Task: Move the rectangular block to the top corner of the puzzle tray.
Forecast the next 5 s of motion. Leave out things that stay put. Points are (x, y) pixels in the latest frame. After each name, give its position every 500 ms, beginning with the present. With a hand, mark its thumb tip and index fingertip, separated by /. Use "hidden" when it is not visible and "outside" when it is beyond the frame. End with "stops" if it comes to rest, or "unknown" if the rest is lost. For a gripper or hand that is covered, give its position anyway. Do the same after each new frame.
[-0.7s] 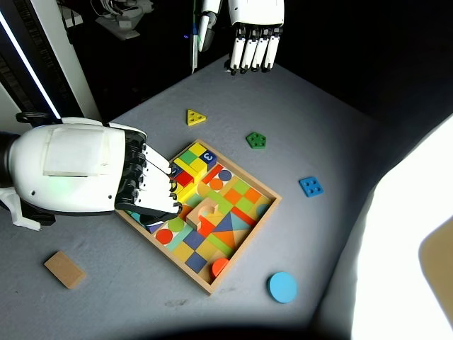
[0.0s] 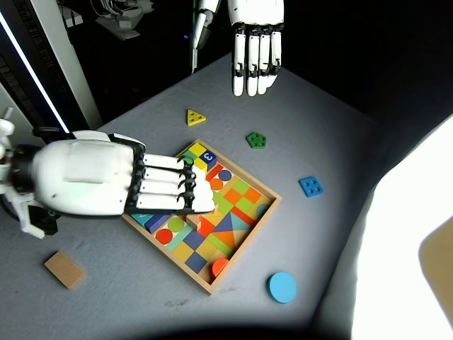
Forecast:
natural wood rectangular block with arch cutout: (202, 214) (202, 214) hidden hidden hidden hidden (210, 254) (212, 258) (213, 261) stops
left white robot hand: (150, 153)/(202, 177) (165, 151)/(208, 183) (171, 157)/(206, 191) (171, 166)/(201, 199) (172, 167)/(202, 201) (171, 174)/(203, 208) (172, 197)/(207, 234) (175, 215)/(210, 254) (179, 219)/(214, 261) (183, 220)/(219, 267) (186, 220)/(224, 272)

